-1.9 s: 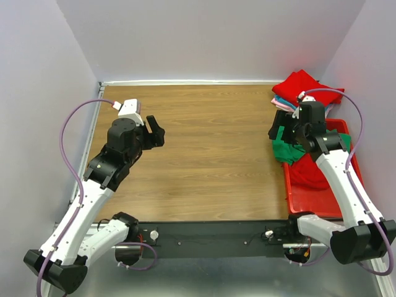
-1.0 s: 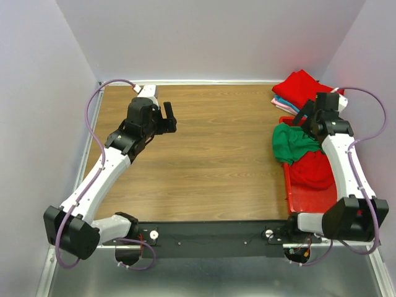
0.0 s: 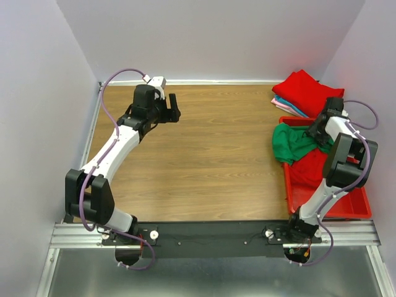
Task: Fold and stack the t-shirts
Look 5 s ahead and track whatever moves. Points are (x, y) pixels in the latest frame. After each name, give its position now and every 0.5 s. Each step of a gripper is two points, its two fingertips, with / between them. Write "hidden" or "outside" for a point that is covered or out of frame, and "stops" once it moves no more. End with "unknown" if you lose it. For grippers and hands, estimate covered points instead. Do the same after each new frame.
green t-shirt: (305, 144) (316, 131) (333, 106) (280, 130) (227, 153) (228, 154) (229, 154) (229, 154) (224, 149) (216, 141) (208, 128)
robot's left gripper: (162, 113)/(179, 113) (158, 109)/(175, 109) (156, 110)/(173, 110) (148, 107)/(166, 107) (144, 125)/(162, 121) (167, 150)/(182, 148) (189, 140)/(203, 139) (196, 141)/(208, 140) (203, 139)/(208, 138) (202, 132)/(202, 132) (157, 79)/(157, 79)
robot's right gripper: (309, 136)/(316, 142) (328, 124)/(328, 124) (357, 57)/(357, 57) (251, 39)/(251, 39) (234, 98)/(253, 104) (237, 137)/(256, 142) (218, 177)/(236, 178) (212, 197)/(227, 197) (220, 202)/(230, 202) (230, 193)/(230, 193) (249, 112)/(249, 112)

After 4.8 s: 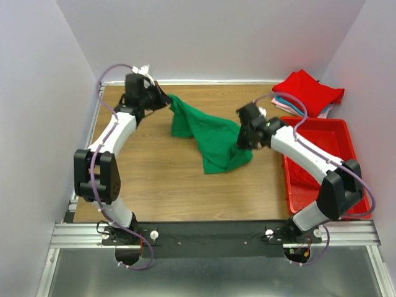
green t-shirt: (211, 136) (202, 117) (198, 119) (200, 140) (200, 140) (200, 140) (200, 140) (200, 135) (193, 116) (191, 117) (187, 143)
robot's left gripper: (172, 100)/(172, 100) (124, 65)/(124, 65) (131, 93)/(131, 92) (141, 138)/(147, 137) (147, 156)/(152, 154) (150, 162)/(156, 160) (153, 158)/(153, 158) (153, 127)/(153, 127) (123, 71)/(123, 71) (88, 62)/(88, 62) (114, 49)/(114, 49)
robot's right gripper: (239, 146)/(239, 146) (266, 83)/(266, 83) (274, 109)/(274, 109) (261, 129)/(261, 129) (260, 133)/(260, 133) (261, 135)/(261, 135) (261, 135)/(261, 135) (265, 129)/(265, 129) (278, 89)/(278, 89) (300, 88)/(300, 88) (278, 90)/(278, 90)

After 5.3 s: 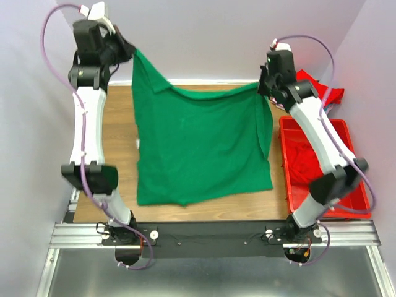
green t-shirt: (199, 140) (189, 72) (192, 88) (176, 131) (202, 140) (209, 134) (209, 134) (209, 134) (199, 130) (193, 125) (192, 124)
robot's left gripper: (132, 45)/(132, 45) (119, 20)/(119, 20) (92, 39)/(92, 39) (81, 22)/(81, 22) (132, 69)/(145, 66) (141, 84)/(155, 82) (171, 115)/(183, 113) (168, 128)/(180, 125) (158, 123)/(170, 120) (152, 111)/(164, 108) (130, 132)/(145, 127)
robot's right gripper: (262, 85)/(262, 85) (267, 58)/(267, 58) (292, 68)/(292, 68) (286, 68)/(286, 68) (249, 93)/(264, 95) (252, 95)/(270, 98) (238, 129)/(255, 132) (232, 136)/(249, 139) (221, 128)/(237, 131) (214, 118)/(229, 122) (219, 120)/(235, 124)

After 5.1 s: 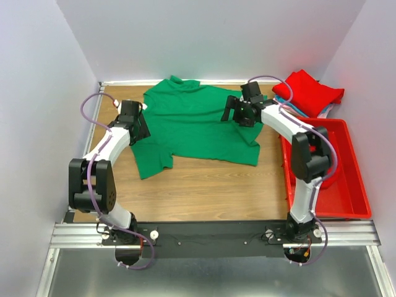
green t-shirt: (192, 124) (192, 124) (192, 124) (192, 124) (192, 124) (192, 124) (195, 126) (200, 129) (201, 127) (202, 123) (204, 118)
robot's left gripper: (129, 141)/(144, 135) (132, 169)/(142, 164) (137, 174)/(145, 169) (143, 173)/(143, 173) (144, 172)/(144, 172) (143, 171)/(143, 171) (142, 164)/(142, 164) (138, 162)/(138, 162) (145, 143)/(145, 143) (153, 118)/(153, 118) (158, 101)/(158, 101)
robot's right gripper: (222, 121)/(238, 125) (231, 134)/(248, 140) (233, 138)/(250, 144) (238, 145)/(256, 152) (247, 155)/(261, 161) (251, 161)/(259, 165) (255, 165)/(255, 165) (257, 177)/(257, 177) (255, 161)/(255, 161) (258, 149)/(258, 149) (259, 139)/(259, 139)

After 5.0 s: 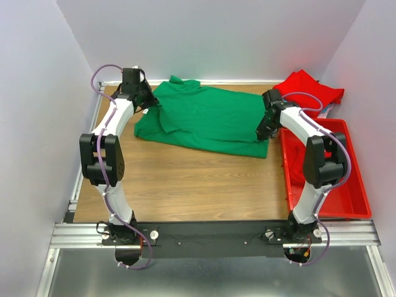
green t-shirt: (204, 118) (205, 117) (205, 117) (205, 116) (205, 116) (205, 116) (199, 124) (195, 135) stops
robot's left gripper: (158, 101)/(158, 101) (156, 93)/(156, 93) (159, 94)/(159, 94) (151, 93)/(158, 88) (154, 112)/(161, 107) (153, 119)/(161, 113) (146, 130)/(154, 124) (140, 140)/(150, 135) (155, 152)/(164, 148) (160, 146)/(170, 142) (171, 136)/(181, 132)
robot's right gripper: (259, 139)/(259, 139) (262, 135)/(262, 135) (263, 135)/(263, 135) (263, 122)/(274, 130) (239, 119)/(251, 125) (234, 130)/(246, 136) (230, 140)/(242, 146) (226, 153)/(239, 158) (228, 155)/(241, 161) stops

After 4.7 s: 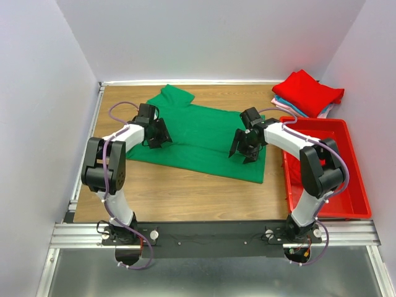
green t-shirt: (196, 137) (196, 137) (196, 137) (196, 137) (194, 141) (190, 151) (188, 157) stops
robot's left gripper: (162, 145)/(172, 141) (178, 128)/(187, 124) (178, 120)/(187, 116) (164, 131)/(173, 128) (159, 141)/(169, 137) (154, 152)/(163, 149) (150, 162)/(160, 158) (149, 119)/(160, 114) (158, 91)/(167, 88) (155, 97)/(164, 94) (153, 104)/(162, 101)
robot's right gripper: (230, 157)/(243, 162) (230, 157)/(243, 162) (232, 154)/(246, 159) (234, 146)/(248, 150) (236, 155)/(251, 159) (234, 166)/(248, 170) (233, 175)/(248, 181) (239, 145)/(254, 152) (254, 133)/(266, 138) stops

